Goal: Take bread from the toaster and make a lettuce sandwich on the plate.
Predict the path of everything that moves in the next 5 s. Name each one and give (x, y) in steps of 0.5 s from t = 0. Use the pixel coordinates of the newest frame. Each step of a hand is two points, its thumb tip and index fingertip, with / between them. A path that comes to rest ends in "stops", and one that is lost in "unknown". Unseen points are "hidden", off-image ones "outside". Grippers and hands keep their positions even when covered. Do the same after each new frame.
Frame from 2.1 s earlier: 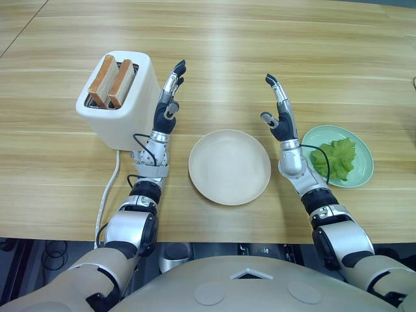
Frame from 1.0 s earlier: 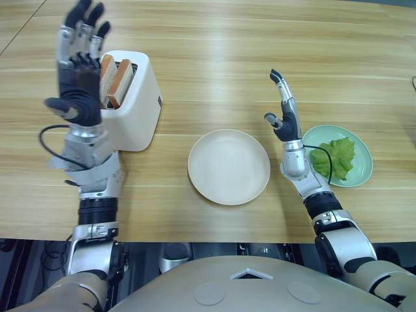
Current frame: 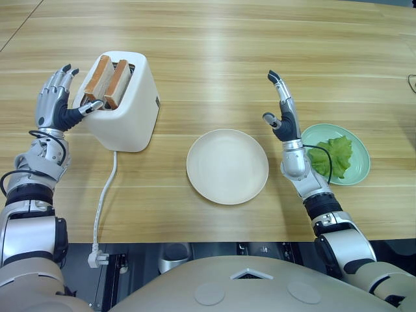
slice of white bread: (106, 87) (104, 85) (100, 78) (88, 68) (66, 45) (83, 43) (177, 110) (215, 144) (226, 158) (232, 163) (228, 162)
green lettuce leaf: (333, 158) (333, 158) (333, 158) (333, 158) (333, 158) (333, 158) (333, 158) (333, 157) (338, 155) (340, 152) (339, 139)
left robot hand: (102, 103)/(78, 70) (98, 94)/(88, 81) (90, 84)/(80, 75) (66, 67)/(57, 64) (26, 43)/(20, 42) (36, 37)/(30, 38) (152, 92)/(149, 87) (202, 124)/(200, 118) (214, 135)/(214, 128) (210, 136)/(218, 124) (204, 136)/(218, 122)
right robot hand: (265, 116)/(270, 73) (264, 116)/(269, 73) (264, 117)/(268, 74) (264, 117)/(268, 75) (283, 115)/(291, 72) (333, 113)/(353, 72) (339, 147)/(360, 115) (333, 167)/(347, 146) (342, 167)/(348, 153) (351, 158)/(353, 146) (353, 141)/(354, 130)

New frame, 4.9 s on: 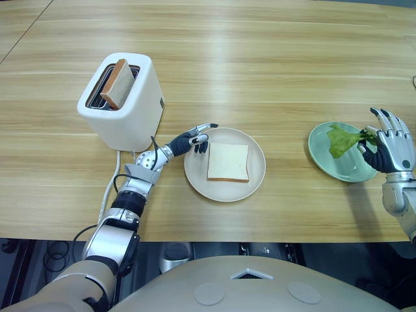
slice of white bread: (121, 88) (121, 88) (121, 88) (121, 88) (121, 88) (121, 88) (121, 88) (121, 88) (123, 88) (122, 85) (113, 73)
green lettuce leaf: (346, 140) (304, 140) (252, 150) (236, 151) (221, 152) stops
left robot hand: (207, 137)/(218, 125) (181, 126)/(208, 99) (127, 106)/(156, 56) (113, 101)/(119, 62) (99, 96)/(83, 68) (105, 97)/(91, 72) (110, 99)/(100, 76) (115, 99)/(107, 80) (117, 98)/(110, 80) (116, 90)/(109, 73) (102, 72)/(95, 58)
right robot hand: (361, 142)/(362, 132) (317, 138)/(316, 126) (263, 148)/(260, 134) (246, 159)/(243, 134) (229, 170)/(226, 133) (232, 166)/(230, 127) (235, 161)/(234, 121) (236, 158)/(237, 116) stops

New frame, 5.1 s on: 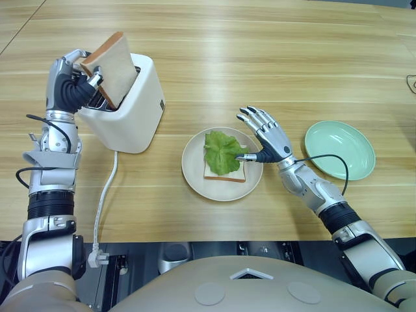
slice of white bread: (111, 70) (137, 74) (183, 101) (217, 137) (222, 150) (221, 154) (221, 157) (224, 157) (228, 156) (228, 156) (227, 153)
left robot hand: (98, 68)/(92, 55) (112, 68)/(110, 54) (159, 92)/(160, 79) (199, 123)/(202, 114) (207, 135)/(210, 128) (210, 138)/(212, 131) (199, 123)/(204, 113) (190, 107)/(196, 95) (190, 130)/(200, 125) (194, 223)/(198, 221) (202, 222)/(205, 221)
right robot hand: (236, 157)/(237, 116) (256, 145)/(261, 103) (281, 134)/(290, 90) (278, 147)/(280, 98) (250, 176)/(240, 129) (232, 192)/(221, 154) (230, 196)/(219, 162) (243, 188)/(228, 148) (258, 182)/(240, 143) (247, 212)/(241, 210) (243, 225)/(239, 224)

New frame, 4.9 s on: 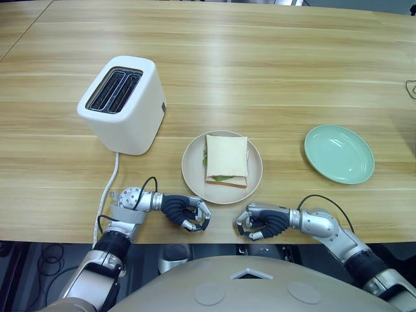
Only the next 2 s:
slice of white bread: (226, 166) (222, 149) (222, 132) stops
slice of white bread: (228, 156) (223, 140) (224, 122) stops
green lettuce leaf: (224, 158) (220, 141) (220, 123) stops
beige plate: (222, 166) (218, 148) (219, 130) stops
left robot hand: (202, 228)/(205, 227) (202, 199)/(207, 198) (207, 160)/(213, 135) (167, 139)/(202, 107) (157, 133)/(195, 88)
right robot hand: (245, 233)/(241, 233) (235, 192)/(232, 189) (233, 169)/(231, 165) (282, 150)/(261, 118) (302, 139)/(276, 92)

